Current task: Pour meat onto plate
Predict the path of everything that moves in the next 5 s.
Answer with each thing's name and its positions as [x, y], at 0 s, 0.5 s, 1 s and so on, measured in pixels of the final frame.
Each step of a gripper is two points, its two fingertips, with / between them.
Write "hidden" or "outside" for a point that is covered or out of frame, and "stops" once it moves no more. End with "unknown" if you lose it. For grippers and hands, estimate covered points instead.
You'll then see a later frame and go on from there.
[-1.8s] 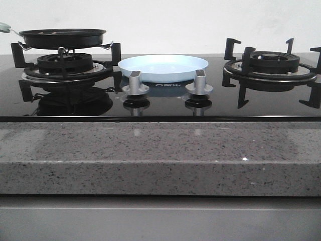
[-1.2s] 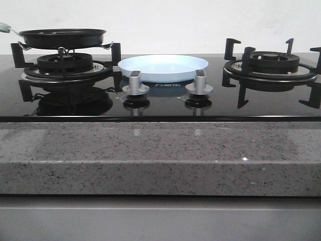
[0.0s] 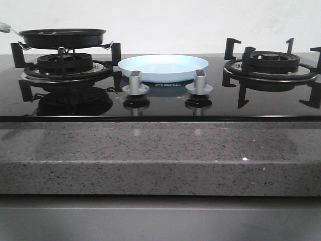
light blue plate: [164, 68] [164, 68] [164, 68] [164, 68] [164, 68] [164, 68] [164, 68] [162, 70] [162, 58] [164, 42] [166, 63]
robot's right gripper: outside outside outside outside [221, 21]/[241, 23] [206, 44]/[222, 45] [190, 61]/[204, 64] [195, 64]/[196, 64] [198, 38]/[199, 39] [205, 27]/[206, 27] [211, 60]/[213, 60]

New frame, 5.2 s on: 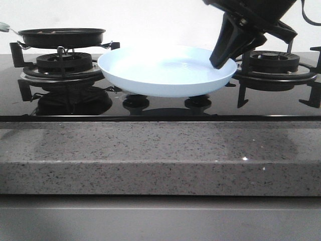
black frying pan: [60, 38] [60, 38] [60, 38] [60, 38] [60, 38] [60, 38] [60, 38] [60, 30] [60, 20] [111, 4] [146, 10]
brown meat slices: [56, 35] [56, 35] [56, 35] [56, 35] [56, 35] [56, 35] [56, 35] [56, 27] [55, 16] hidden [151, 13]

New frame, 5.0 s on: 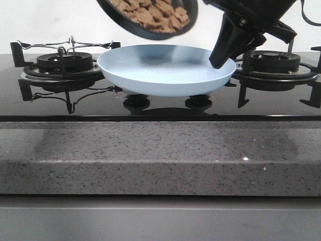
black frying pan: [147, 11] [149, 8] [154, 3] [149, 4] [92, 10] [46, 16] [49, 10] [56, 27] [59, 35] [60, 37] [61, 38]
brown meat slices: [151, 13] [150, 13] [171, 59] [175, 69] stops

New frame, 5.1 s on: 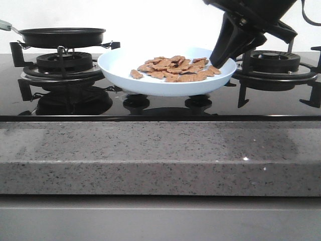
light blue plate: [167, 71] [167, 71] [167, 71] [167, 71] [167, 71] [168, 65] [170, 59] [171, 56] [169, 68] [169, 71] [169, 71]
brown meat slices: [176, 69] [176, 69] [176, 69] [176, 69] [176, 69] [176, 64] [177, 58] [177, 55] [174, 67] [174, 70] [174, 70]
robot's right gripper: [211, 59]/[212, 60] [211, 59]/[212, 60] [211, 59]/[212, 60] [211, 59]/[212, 60] [211, 59]/[212, 60] [210, 51]/[211, 51] [217, 30]/[218, 30] [206, 53]/[207, 53] [199, 53]/[211, 59] outside outside

